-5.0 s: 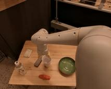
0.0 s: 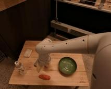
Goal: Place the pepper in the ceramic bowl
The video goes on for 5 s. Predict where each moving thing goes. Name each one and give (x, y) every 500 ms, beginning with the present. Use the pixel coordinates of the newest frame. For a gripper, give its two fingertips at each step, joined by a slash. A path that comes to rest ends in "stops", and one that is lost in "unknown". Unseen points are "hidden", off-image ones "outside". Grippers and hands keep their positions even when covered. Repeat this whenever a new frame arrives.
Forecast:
robot's right gripper: (37, 71)/(47, 65) (38, 72)/(47, 66) (38, 73)/(47, 67) (40, 75)/(48, 68) (41, 76)/(49, 69) (41, 77)/(49, 70) (41, 77)/(50, 71) (42, 78)/(50, 71) (42, 79)/(50, 72) (44, 77)/(49, 73) (47, 75)/(48, 74)

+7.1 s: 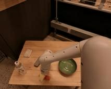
red pepper: (44, 77) (44, 77) (44, 77) (44, 77) (44, 77) (45, 77) (45, 76) (45, 75) (49, 71) (53, 67) (56, 64)
robot's right gripper: (40, 81)/(47, 70) (40, 81)/(47, 70) (40, 81)/(47, 71) (40, 81)/(47, 71) (40, 82)/(46, 71) (42, 79)/(45, 73) (44, 75)/(44, 74) (44, 74)/(44, 73) (46, 70)/(47, 69) (49, 68)/(50, 67) (55, 62)/(56, 61)

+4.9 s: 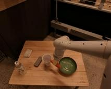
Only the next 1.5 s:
red pepper: (56, 64) (58, 64) (62, 62) (62, 63)
robot's right gripper: (55, 63)/(55, 62) (57, 63)/(58, 62) (61, 61)/(62, 60) (59, 64)/(63, 58)

